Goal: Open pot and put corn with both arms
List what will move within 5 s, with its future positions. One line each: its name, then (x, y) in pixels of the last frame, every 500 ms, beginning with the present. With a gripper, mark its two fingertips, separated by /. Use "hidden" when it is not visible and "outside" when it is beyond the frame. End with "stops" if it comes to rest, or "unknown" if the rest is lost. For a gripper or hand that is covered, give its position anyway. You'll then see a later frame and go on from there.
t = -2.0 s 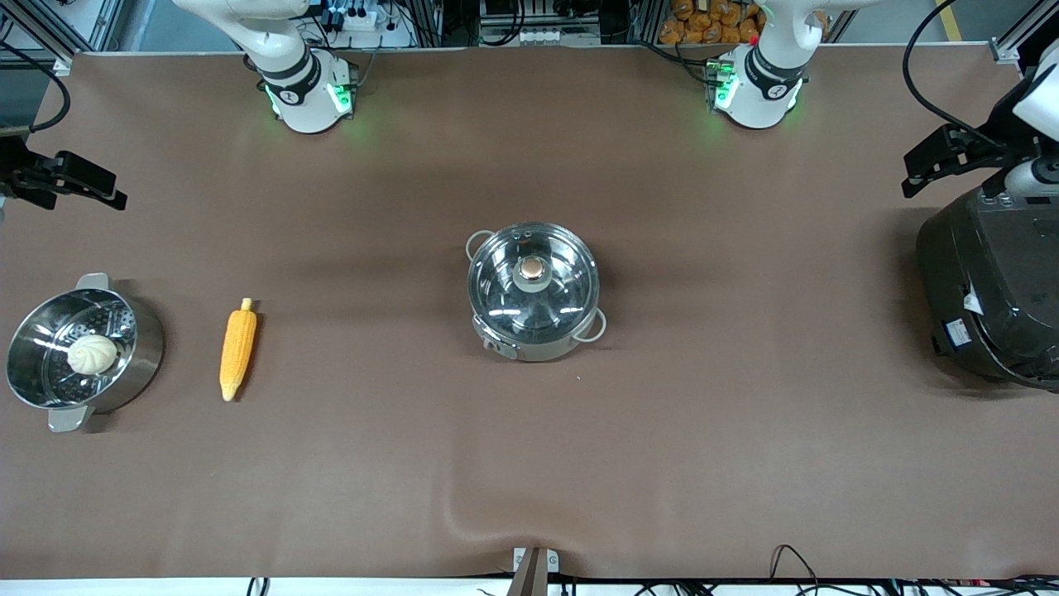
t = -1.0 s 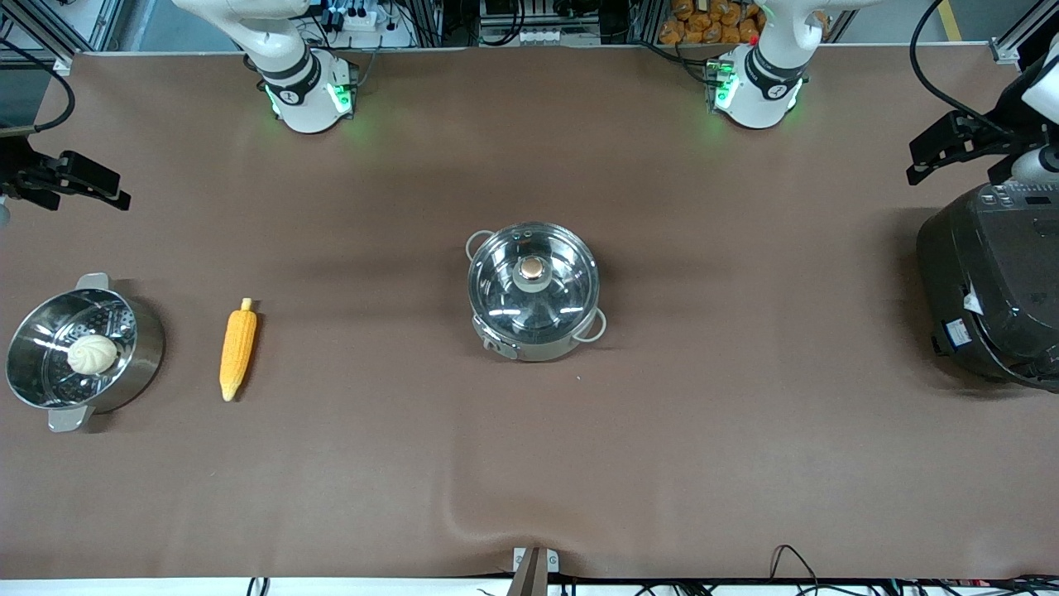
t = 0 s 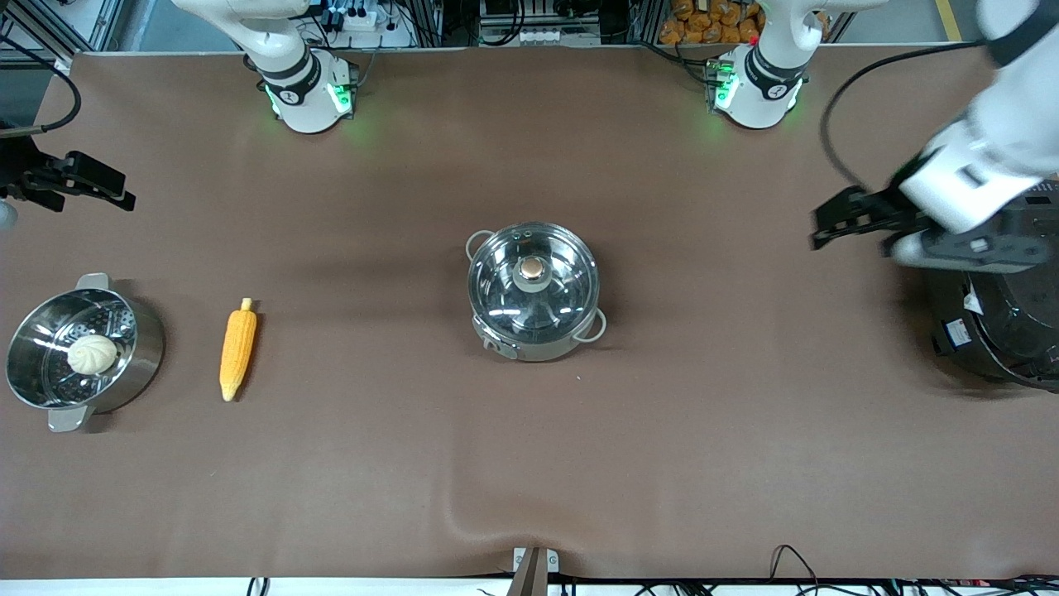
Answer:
yellow corn cob: (238, 349) (238, 349) (238, 349) (238, 349) (238, 349) (238, 349) (238, 349) (234, 351) (228, 352) (242, 356) (330, 345)
glass pot lid with knob: (533, 280) (533, 280) (533, 280) (533, 280) (533, 280) (533, 280) (533, 280) (562, 273) (602, 264) (769, 272) (813, 293)
robot's left gripper: (820, 243)/(885, 248) (649, 264)/(705, 246) (550, 288)/(595, 256) (528, 281)/(571, 251) (519, 281)/(554, 259) (517, 283)/(551, 261) (518, 280)/(545, 263) (521, 279)/(543, 265) (558, 258)/(586, 245) (773, 262)/(805, 253) (833, 291)/(860, 282)
robot's right gripper: (66, 205)/(131, 204) (74, 215)/(138, 214) (117, 286)/(173, 286) (160, 333)/(208, 333) (195, 350)/(238, 348) (212, 349)/(253, 345) (216, 347)/(257, 341) (227, 348)/(248, 343) (226, 357)/(243, 349) (232, 362)/(250, 349) (311, 348)/(326, 330)

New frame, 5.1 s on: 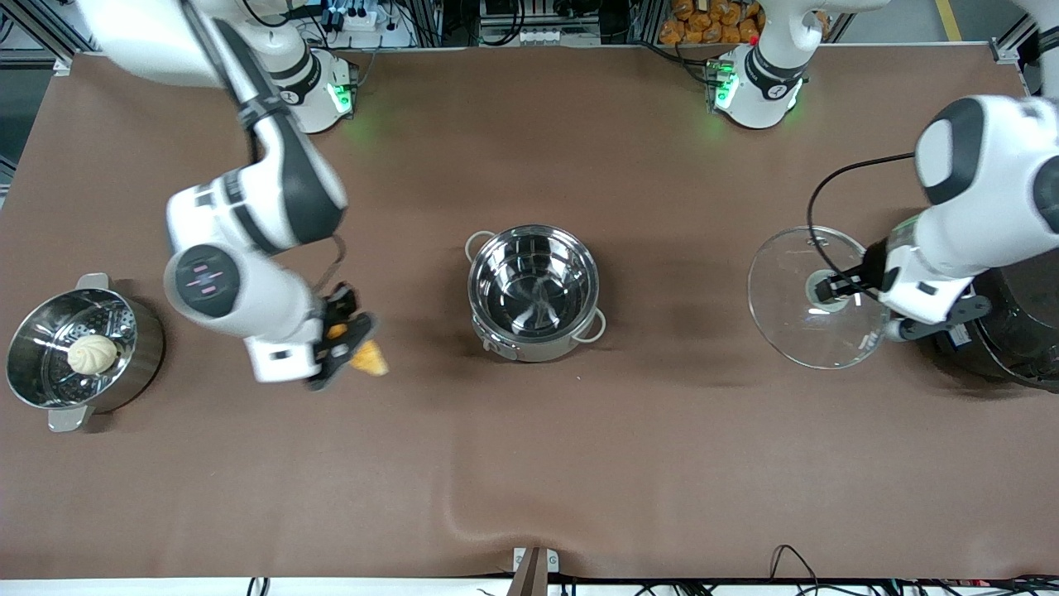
yellow corn cob: (351, 343) (423, 325) (495, 306) (534, 298) stops
glass pot lid with knob: (819, 298) (793, 301) (767, 303) (753, 305) stops
robot's left gripper: (823, 294)/(849, 285) (788, 302)/(811, 294) (760, 299)/(781, 294) (752, 300)/(778, 293) (781, 290)/(837, 280) (826, 270)/(890, 258) (858, 236)/(927, 224) (884, 234)/(954, 223) (887, 227)/(959, 218) (886, 221)/(959, 216) (889, 219)/(964, 216)
robot's right gripper: (331, 342)/(346, 324) (460, 307)/(472, 289) (505, 302)/(517, 285) (518, 297)/(531, 281) (482, 305)/(515, 270) (368, 328)/(416, 297) (220, 317)/(278, 299) (91, 246)/(155, 236) (67, 198)/(132, 198) (45, 193)/(113, 194) (31, 193)/(99, 193)

